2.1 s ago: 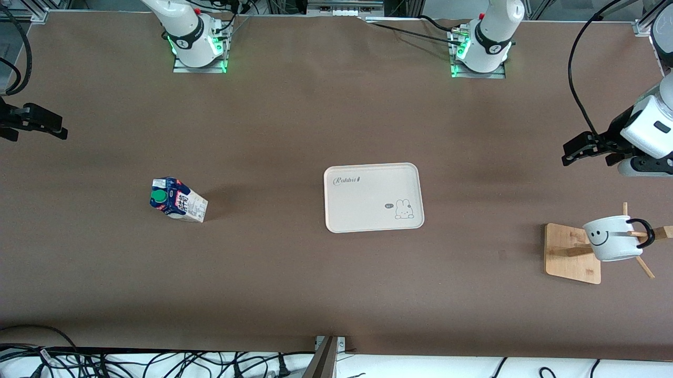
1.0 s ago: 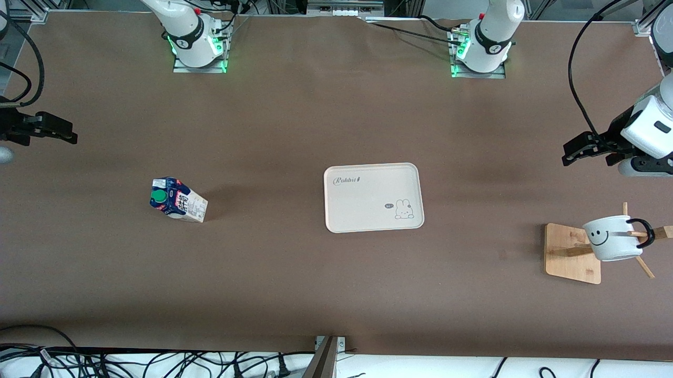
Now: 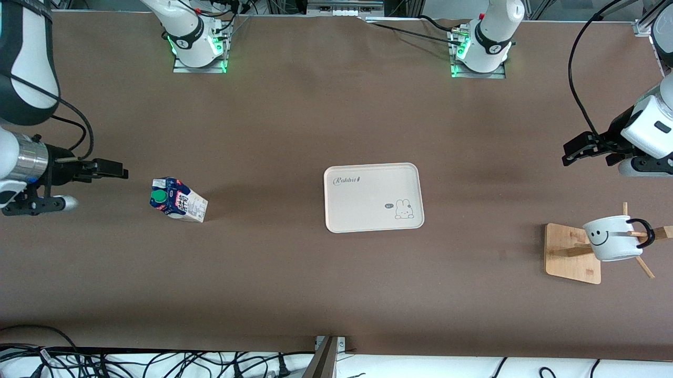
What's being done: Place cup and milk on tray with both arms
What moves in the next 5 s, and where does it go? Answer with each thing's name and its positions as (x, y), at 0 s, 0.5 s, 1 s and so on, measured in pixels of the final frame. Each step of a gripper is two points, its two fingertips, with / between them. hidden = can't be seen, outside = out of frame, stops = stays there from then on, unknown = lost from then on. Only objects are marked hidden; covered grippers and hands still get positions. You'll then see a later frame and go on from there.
blue and white milk carton: (179, 200) (179, 200) (179, 200) (179, 200) (179, 200) (179, 200) (176, 199) (171, 198) (174, 196) (188, 193) (228, 173)
robot's left gripper: (565, 162)/(605, 163) (565, 162)/(605, 163) (565, 163)/(605, 163) (573, 175)/(612, 173) (574, 189)/(613, 187) (569, 199)/(606, 196) (551, 198)/(586, 196) (549, 200)/(582, 198) (558, 212)/(593, 211) (572, 227)/(611, 226) (570, 234)/(609, 233)
robot's right gripper: (91, 178)/(125, 174) (113, 189)/(144, 192) (131, 191)/(163, 194) (140, 196)/(170, 200) (144, 195)/(174, 199) (146, 191)/(176, 195) (143, 190)/(172, 194) (155, 190)/(167, 191) (156, 191)/(166, 192) (161, 186)/(171, 186) (219, 156)/(230, 156)

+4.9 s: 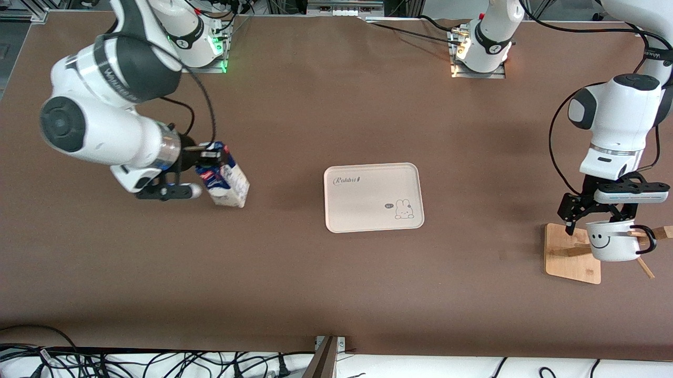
blue and white milk carton: (224, 175) (250, 163) (283, 178) (313, 165) (336, 161) (346, 165) (345, 180) (341, 191) (346, 189) (350, 188) (351, 186)
white smiley mug: (616, 240) (616, 239) (619, 242) (616, 243) (594, 243) (553, 231) (528, 218) (509, 216) (502, 214) stops
robot's left gripper: (570, 234)/(609, 233) (577, 235)/(608, 234) (591, 237)/(595, 237) (588, 238)/(592, 238) (567, 238)/(570, 238) (529, 221)/(533, 221) (506, 201)/(509, 201) (492, 202)/(495, 203) (486, 200)/(489, 200) stops
robot's right gripper: (211, 163)/(222, 163) (242, 145)/(253, 143) (273, 161)/(284, 159) (303, 155)/(313, 154) (328, 150)/(338, 150) (341, 149)/(351, 148) (336, 168)/(346, 167) (335, 175)/(345, 173) (340, 174)/(350, 172) (330, 176)/(355, 171) (328, 175)/(358, 171)

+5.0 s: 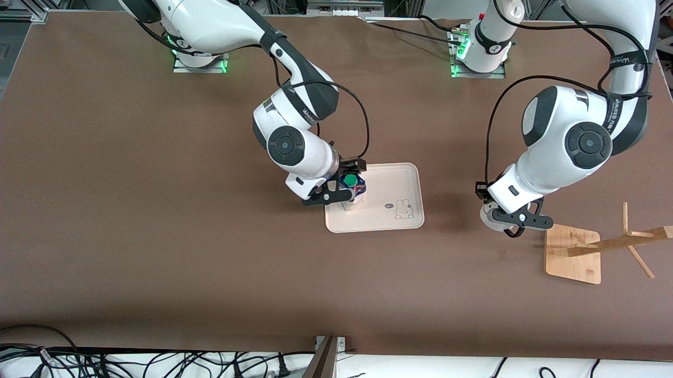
white smiley mug: (501, 214) (490, 211) (436, 200) (401, 199) (398, 199) (397, 200) (402, 200) (407, 198) stops
robot's left gripper: (485, 200)/(488, 201) (476, 197)/(479, 197) (426, 185)/(429, 186) (396, 185)/(398, 185) (393, 186)/(395, 187) (393, 186)/(396, 187) (388, 186)/(404, 189) (393, 193)/(422, 197) (460, 194)/(493, 194) (535, 155)/(572, 151) (554, 153)/(593, 147)
robot's right gripper: (328, 175)/(358, 171) (322, 160)/(356, 157) (239, 158)/(278, 163) (143, 182)/(180, 197) (73, 189)/(113, 199) (50, 189)/(92, 194) (40, 190)/(84, 192) (26, 175)/(73, 175) (15, 160)/(62, 162) (19, 153)/(65, 155) (21, 156)/(70, 152)

